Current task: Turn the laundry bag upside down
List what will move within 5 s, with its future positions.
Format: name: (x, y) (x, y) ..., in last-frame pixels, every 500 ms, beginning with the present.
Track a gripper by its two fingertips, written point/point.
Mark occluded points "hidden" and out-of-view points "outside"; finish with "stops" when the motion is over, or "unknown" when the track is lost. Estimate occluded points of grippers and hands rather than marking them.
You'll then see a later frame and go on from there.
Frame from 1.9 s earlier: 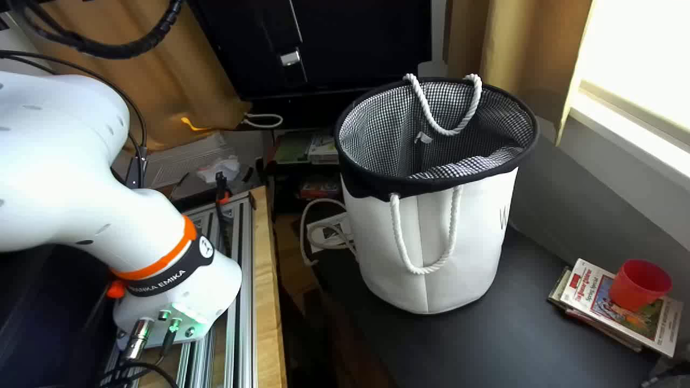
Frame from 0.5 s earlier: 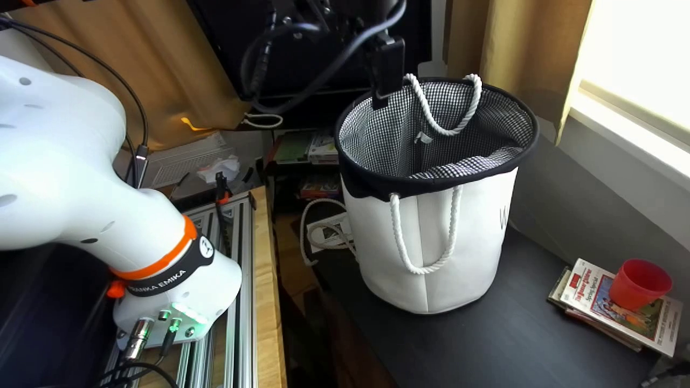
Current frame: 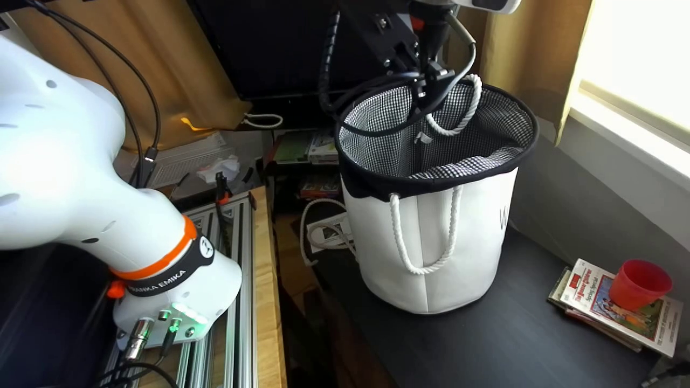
white laundry bag with rope handles: (433, 194) (433, 194) (433, 194) (433, 194) (433, 194) (434, 193) (438, 194) (465, 219) (508, 260) (521, 281) (501, 278)
gripper: (413, 120)/(386, 83) (417, 123)/(390, 86) (426, 168)/(400, 127) (450, 189)/(422, 143) (467, 203)/(440, 161) (474, 196)/(449, 162) (476, 181)/(466, 169) (474, 161)/(473, 159) (480, 145)/(478, 143) (465, 147)/(463, 146) (440, 166)/(438, 164)

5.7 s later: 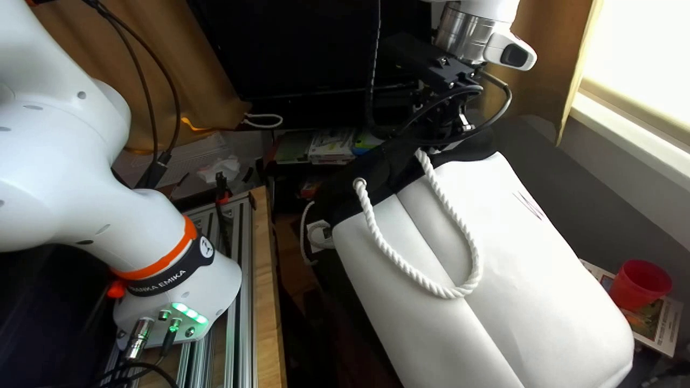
white laundry bag with rope handles: (474, 274) (475, 278) (477, 283) stops
gripper: (427, 163)/(417, 154) (429, 170)/(404, 145) (432, 171)/(402, 142) (475, 174)/(436, 140) (512, 201)/(465, 154) (532, 247)/(486, 189) (579, 345)/(530, 260) (599, 371)/(551, 285) outside/(556, 324) outside/(559, 318) (590, 387)/(565, 334)

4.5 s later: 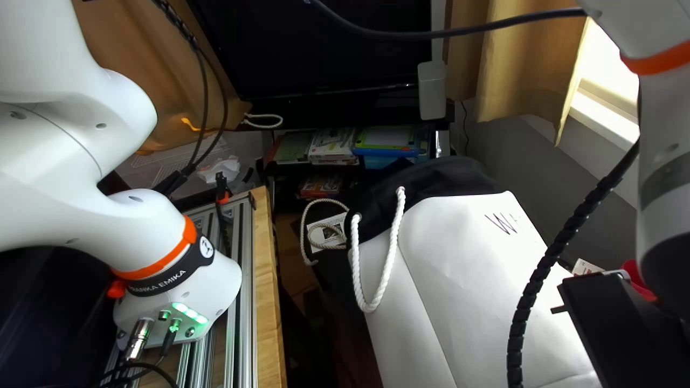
white laundry bag with rope handles: (478, 287) (480, 287) (483, 288) (489, 289) (496, 286) (504, 284) (503, 271) (493, 245) (499, 232) (511, 223) (514, 214)
gripper: outside/(558, 319) outside/(564, 332) (590, 384)/(571, 343) (585, 351)/(580, 341) (591, 293)/(585, 284) (584, 254)/(577, 246) (552, 198)/(545, 192) (515, 144)/(509, 139) (501, 111)/(496, 107) (498, 105)/(492, 102) (493, 108)/(487, 107)

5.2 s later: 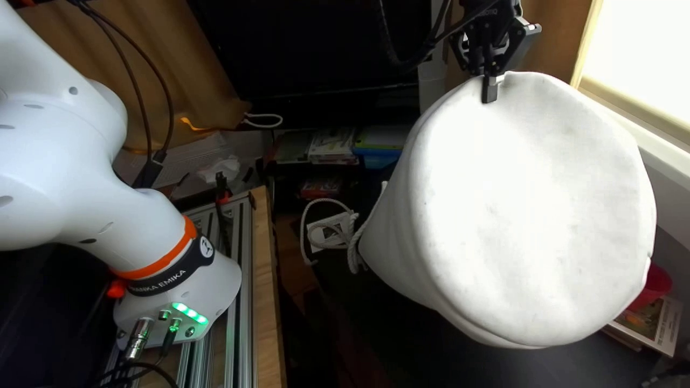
white laundry bag with rope handles: (514, 211) (523, 215) (528, 216) (532, 216) (529, 216) (518, 214) (485, 192) (470, 197) (451, 214) stops
gripper: (492, 101)/(486, 101) (505, 100)/(498, 101) (504, 91)/(498, 92) (495, 102)/(489, 103) (504, 102)/(498, 104) (478, 111)/(473, 112) (439, 102)/(435, 101) (429, 103)/(410, 95) (431, 100)/(401, 81) (453, 57)/(418, 38) outside

